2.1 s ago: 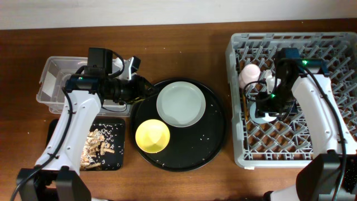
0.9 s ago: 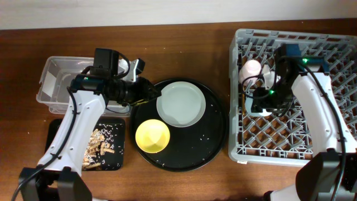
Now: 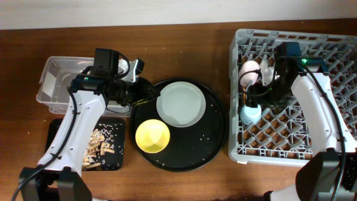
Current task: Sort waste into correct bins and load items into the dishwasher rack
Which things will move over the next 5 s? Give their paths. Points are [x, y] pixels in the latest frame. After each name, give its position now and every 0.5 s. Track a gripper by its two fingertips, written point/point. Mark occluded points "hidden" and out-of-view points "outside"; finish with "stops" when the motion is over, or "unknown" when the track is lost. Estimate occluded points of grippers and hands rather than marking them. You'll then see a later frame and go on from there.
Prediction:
gold foil wrapper: [142, 100] [139, 104] [139, 105] [139, 105] [139, 105] [139, 105] [133, 103] [107, 93] stops
robot's left gripper: [153, 96]/[159, 94] [151, 101]/[157, 98] [150, 102]/[156, 100] [150, 102]/[156, 100] [150, 102]/[156, 100] [150, 102]/[156, 100] [146, 104]/[153, 102] [94, 102]/[103, 98] [54, 127]/[82, 109] stops
robot's right gripper: [247, 103]/[261, 104] [232, 87]/[246, 87] [233, 90]/[242, 90] [236, 95]/[237, 95] [238, 100]/[239, 100] [237, 102]/[240, 102] [225, 91]/[236, 90] [173, 117]/[184, 110] [136, 141]/[151, 127] [138, 143]/[144, 138] [142, 148]/[148, 142]

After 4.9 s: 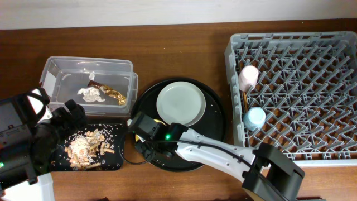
yellow bowl: [152, 136] [152, 136] [153, 135] [154, 135] [155, 134] [211, 73] [271, 51] [277, 59] [282, 67] [283, 72] [283, 76]
robot's right gripper: [140, 147]/[147, 141] [140, 149]/[146, 143] [142, 152]/[144, 149] [144, 151]/[145, 150] [143, 146]/[143, 145] [206, 77]/[206, 77] [273, 50]/[273, 50] [281, 58]/[281, 58] [295, 69]/[295, 70] [309, 84]/[309, 84] [284, 60]/[286, 61]

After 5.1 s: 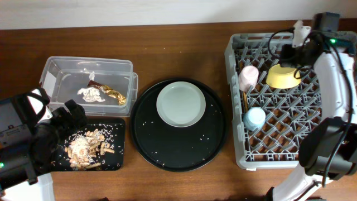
pale grey plate: [181, 104] [181, 104] [181, 104] [181, 104] [181, 104] [181, 104] [181, 104] [181, 103] [185, 99] [255, 86] [312, 103]
robot's right gripper: [281, 59]/[284, 59] [288, 75]/[291, 75] [280, 73]/[284, 74] [210, 77]/[230, 79] [199, 88]/[211, 87] [197, 98]/[206, 97] [202, 101]/[207, 100] [203, 102]/[205, 102] [208, 88]/[208, 88] [296, 70]/[296, 70] [340, 81]/[340, 81]

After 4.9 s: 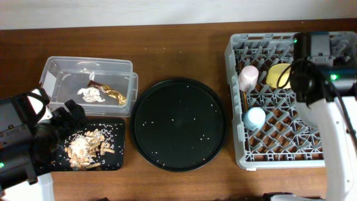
pale grey plate: [312, 103] [310, 104] [307, 105] [305, 107] [304, 110] stops
robot's right gripper: [341, 79]/[341, 79] [330, 82]/[330, 82] [328, 82]/[328, 82] [316, 84]/[316, 84] [305, 86]/[311, 82] [272, 74]/[299, 64] [245, 71]/[269, 61] [245, 71]/[269, 61] [273, 98]/[316, 74] [253, 131]/[289, 115] [246, 121]/[276, 114]

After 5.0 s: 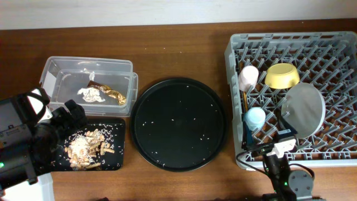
robot's left gripper: [54, 128]/[82, 109] [54, 128]/[82, 109] [54, 128]/[82, 109] [54, 128]/[82, 109] [60, 127]/[91, 112] [82, 133]/[111, 125] [90, 126]/[115, 121] [97, 128]/[124, 127] [93, 127]/[124, 128] [89, 128]/[120, 127] [89, 128]/[120, 127]

